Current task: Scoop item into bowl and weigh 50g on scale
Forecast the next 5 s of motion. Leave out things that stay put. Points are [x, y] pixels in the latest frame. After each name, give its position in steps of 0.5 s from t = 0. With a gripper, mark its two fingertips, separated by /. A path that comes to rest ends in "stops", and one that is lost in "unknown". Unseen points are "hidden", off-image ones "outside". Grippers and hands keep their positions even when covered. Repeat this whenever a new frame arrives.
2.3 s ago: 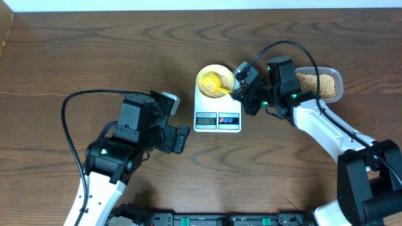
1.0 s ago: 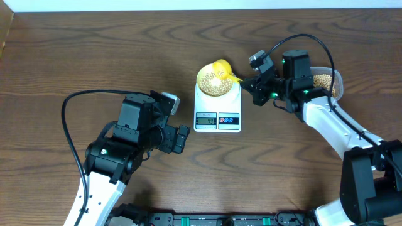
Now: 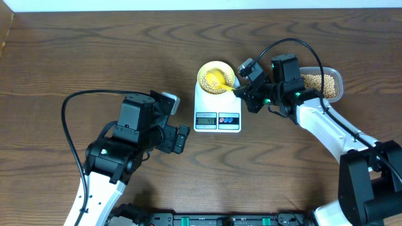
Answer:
yellow plastic scoop: [218, 80] [219, 84] [219, 87] [220, 85] [222, 79] [222, 75] [222, 74] [224, 73] stops
robot's right gripper: [236, 92]/[236, 92] [237, 96]/[237, 96] [237, 100]/[237, 100] [238, 96]/[238, 96] [239, 91]/[239, 91] [239, 88]/[239, 88] [239, 87]/[239, 87] [241, 86]/[241, 86] stops

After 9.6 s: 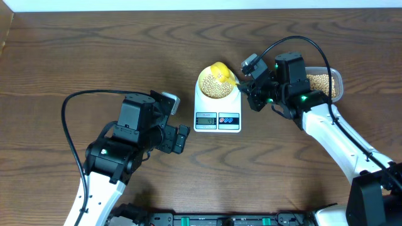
yellow plastic scoop: [223, 74] [224, 72] [225, 72] [224, 72] [223, 73] [223, 73] [221, 74] [221, 72] [221, 69] [222, 65] [242, 63]
robot's right gripper: [240, 86]/[240, 86] [241, 85]/[241, 85] [240, 85]/[240, 85] [240, 85]/[240, 85] [240, 86]/[240, 86] [239, 84]/[239, 84] [237, 87]/[237, 87] [237, 86]/[237, 86] [236, 83]/[236, 83] [238, 79]/[238, 79] [245, 71]/[245, 71]

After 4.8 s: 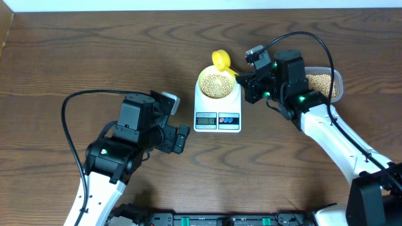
yellow plastic scoop: [224, 63] [270, 62] [316, 62] [334, 74] hidden [272, 45] [210, 65] [215, 77] [218, 79] stops
robot's right gripper: [238, 77]/[238, 77] [267, 60]/[267, 60] [319, 74]/[319, 74] [337, 88]/[337, 88] [315, 81]/[315, 81] [270, 48]/[270, 48] [227, 81]/[227, 81] [232, 90]/[232, 90] stops

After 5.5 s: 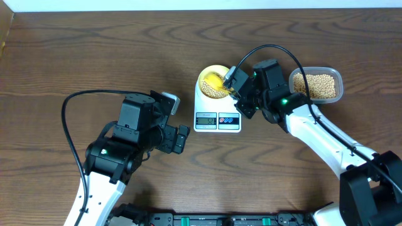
yellow plastic scoop: [217, 83] [216, 84] [217, 84] [218, 83] [218, 81] [220, 78] [254, 67] [295, 60] [325, 72] [321, 69] [289, 31]
robot's right gripper: [232, 95]/[232, 95] [231, 96]/[231, 96] [234, 94]/[234, 94] [234, 94]/[234, 94] [238, 91]/[238, 91] [237, 90]/[237, 90] [260, 71]/[260, 71] [311, 82]/[311, 82] [335, 88]/[335, 88] [332, 90]/[332, 90] [295, 53]/[295, 53]

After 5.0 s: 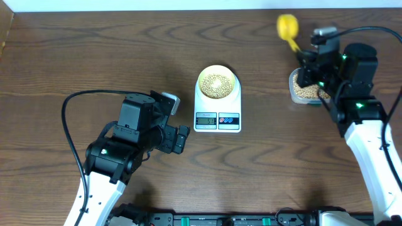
yellow plastic scoop: [289, 31] [260, 50] [232, 70] [215, 83] [218, 83] [223, 82] [224, 81] [220, 84] [216, 86] [218, 84] [220, 82]
robot's right gripper: [295, 53]/[295, 53] [234, 81]/[234, 81] [231, 92]/[231, 92] [232, 96]/[232, 96] [233, 98]/[233, 98] [241, 93]/[241, 93] [240, 93]/[240, 93] [238, 97]/[238, 97] [234, 98]/[234, 98] [238, 95]/[238, 95] [238, 94]/[238, 94]

